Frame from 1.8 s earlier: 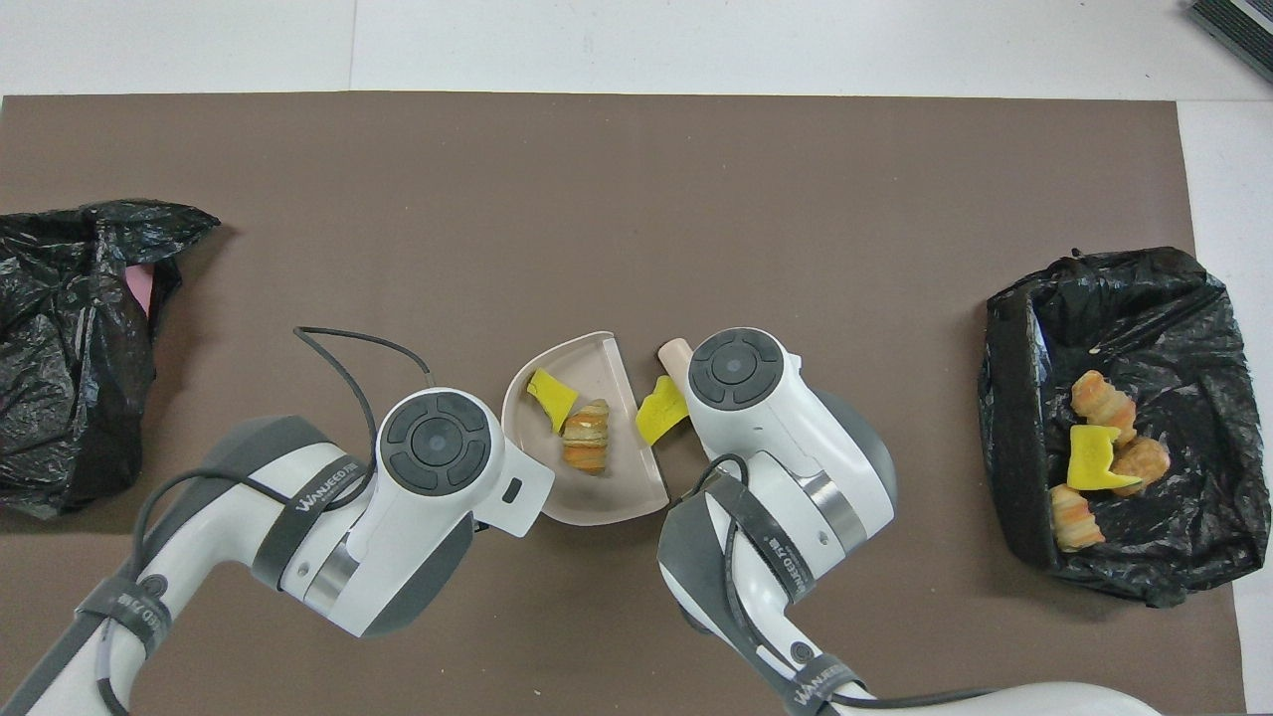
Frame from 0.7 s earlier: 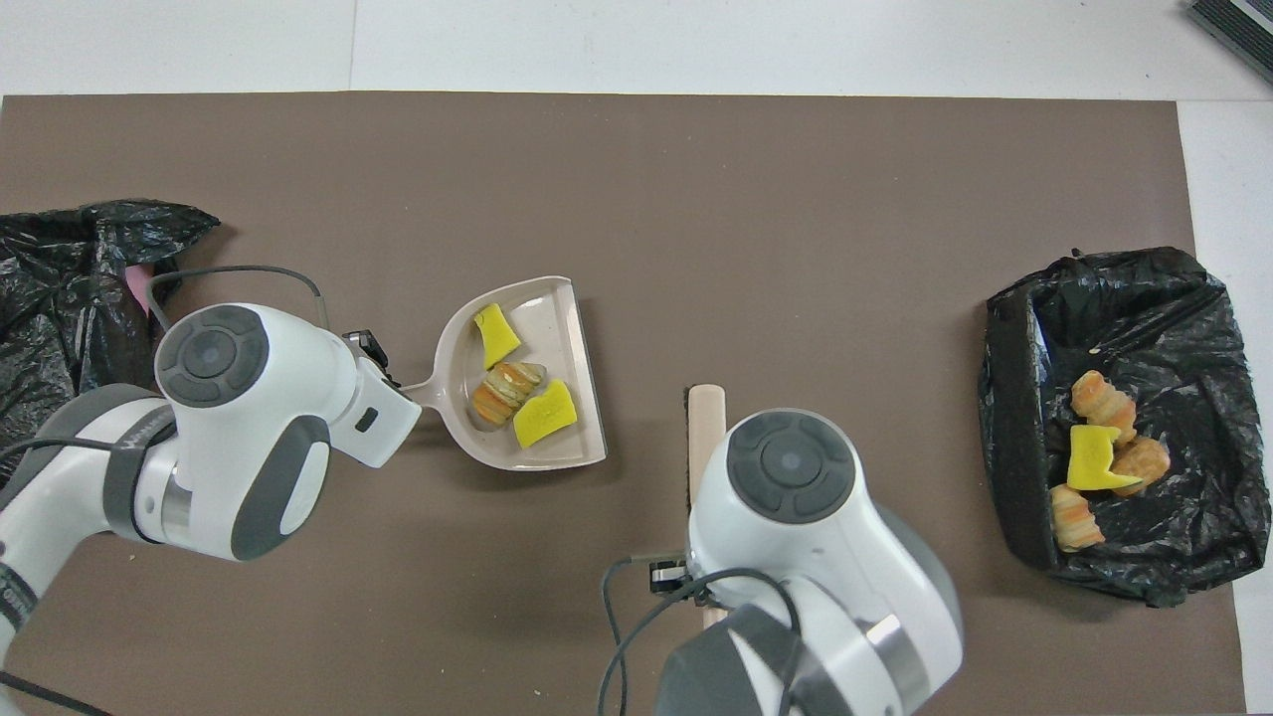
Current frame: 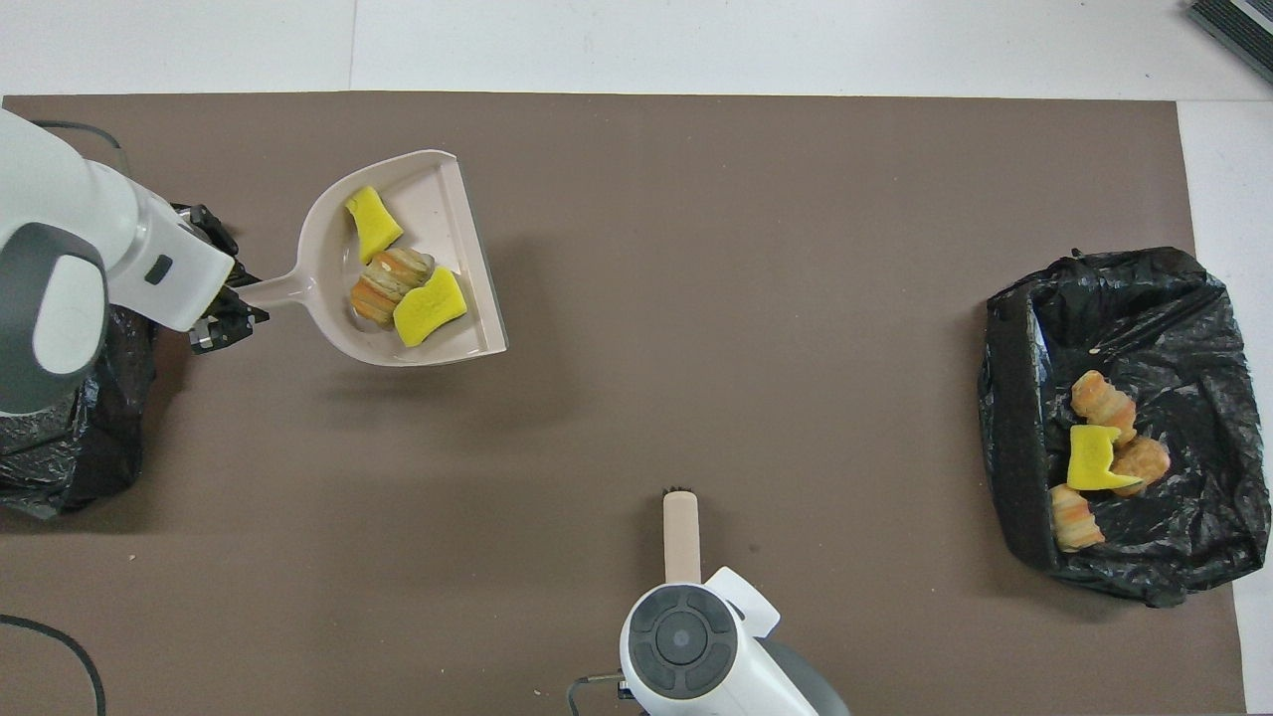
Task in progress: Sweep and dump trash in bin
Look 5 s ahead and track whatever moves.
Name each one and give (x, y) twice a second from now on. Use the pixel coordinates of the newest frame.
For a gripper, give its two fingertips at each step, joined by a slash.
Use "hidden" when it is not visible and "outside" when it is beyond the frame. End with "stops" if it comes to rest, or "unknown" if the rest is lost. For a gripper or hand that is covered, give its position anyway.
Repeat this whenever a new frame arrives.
beige dustpan: (384, 264) (211, 281) (68, 340) hidden hidden hidden hidden hidden hidden (38, 347) (149, 318)
yellow sponge piece: (372, 221) (215, 234) hidden hidden hidden hidden hidden hidden (42, 340) (42, 340) hidden
yellow sponge piece: (430, 306) (254, 328) (86, 380) hidden hidden hidden (3, 433) (2, 443) stops
small croissant: (390, 284) (222, 301) (73, 345) hidden hidden hidden (12, 388) (12, 396) (12, 396) hidden (12, 396)
robot's left gripper: (252, 312)/(247, 285) (85, 318)/(83, 290) outside outside outside outside outside outside outside outside (42, 421)/(7, 404)
robot's right gripper: (702, 688)/(679, 689) (683, 688)/(661, 689) (689, 674)/(633, 676) (724, 544)/(644, 544) (788, 440)/(702, 437) (924, 347)/(832, 343) (1131, 325)/(1025, 318) outside/(1184, 346) outside/(1172, 352) outside/(1158, 371) (1269, 376)/(1150, 374)

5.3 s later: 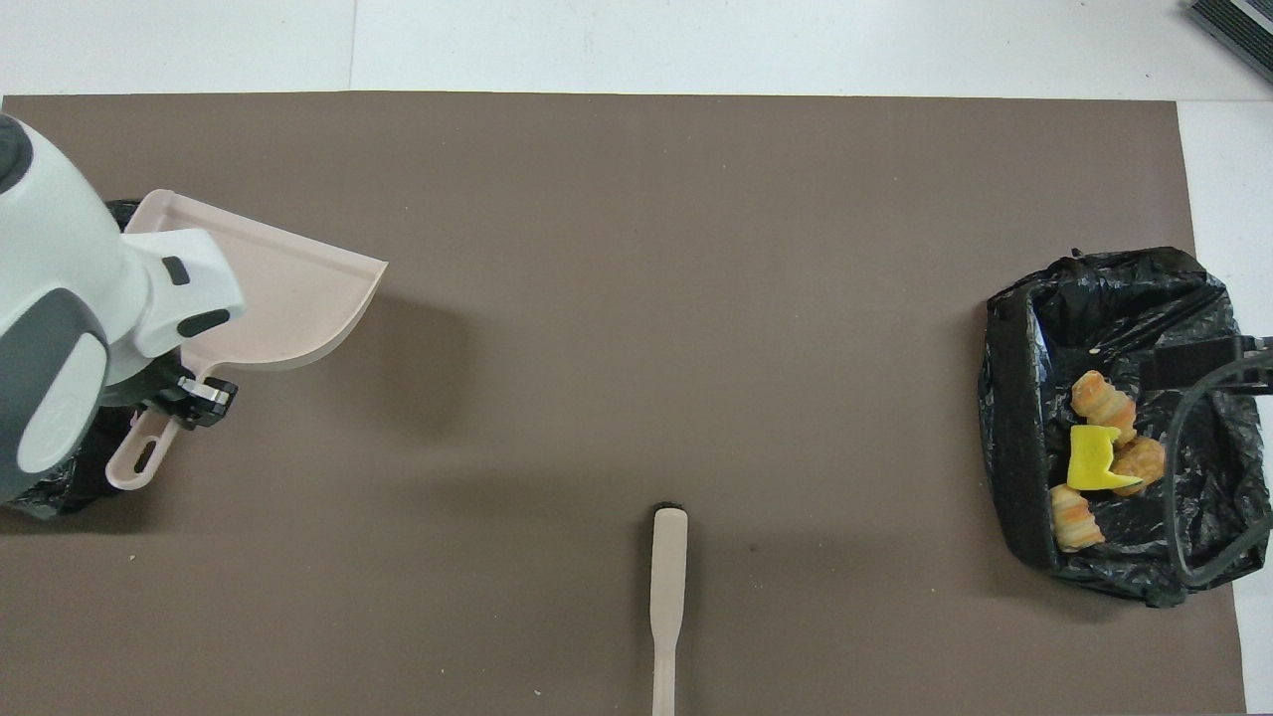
beige dustpan: (243, 306) (388, 274) (493, 268) (591, 285) (640, 305) (666, 324) stops
robot's left gripper: (184, 415)/(149, 406) (389, 383)/(356, 379) (479, 379)/(449, 376) (591, 385)/(564, 383) (641, 398)/(615, 396) (668, 408)/(642, 406) (630, 356)/(553, 364) (492, 277)/(412, 295) (345, 273)/(260, 280) (231, 291)/(137, 294) (176, 329)/(68, 323)

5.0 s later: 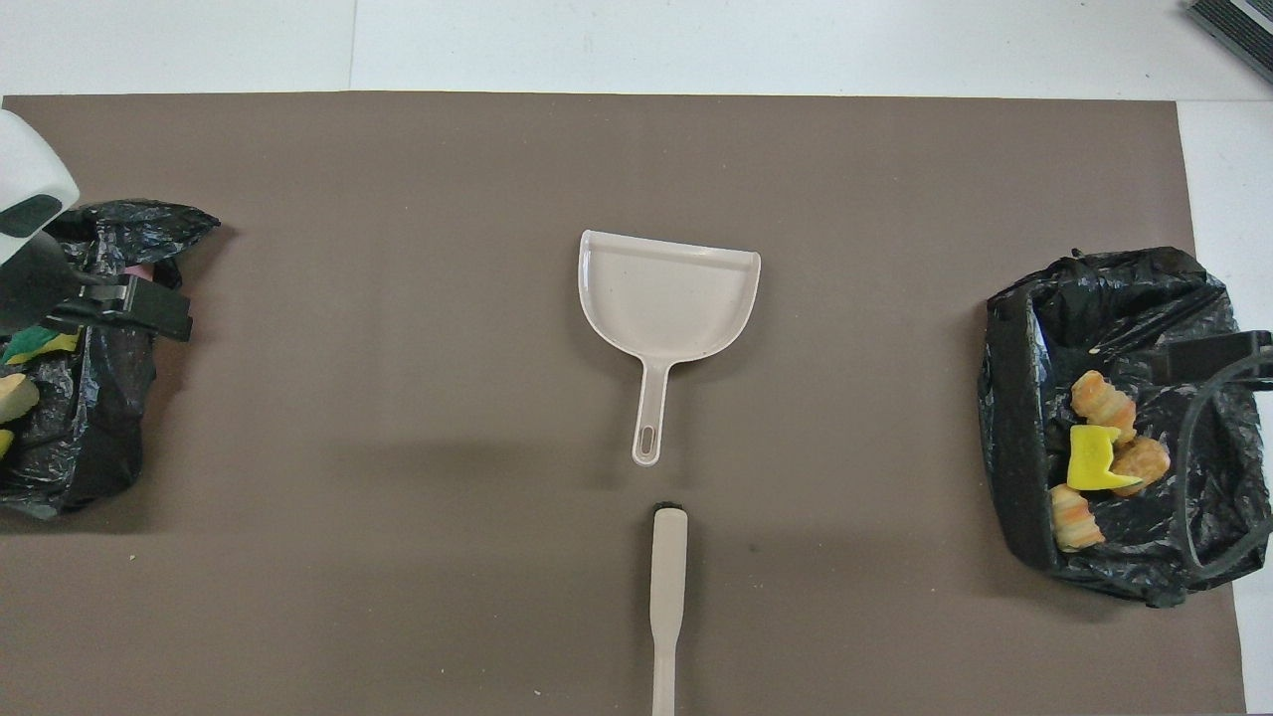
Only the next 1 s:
robot's left gripper: (178, 328)/(71, 322) (153, 350)/(41, 343) (153, 349)/(40, 343)

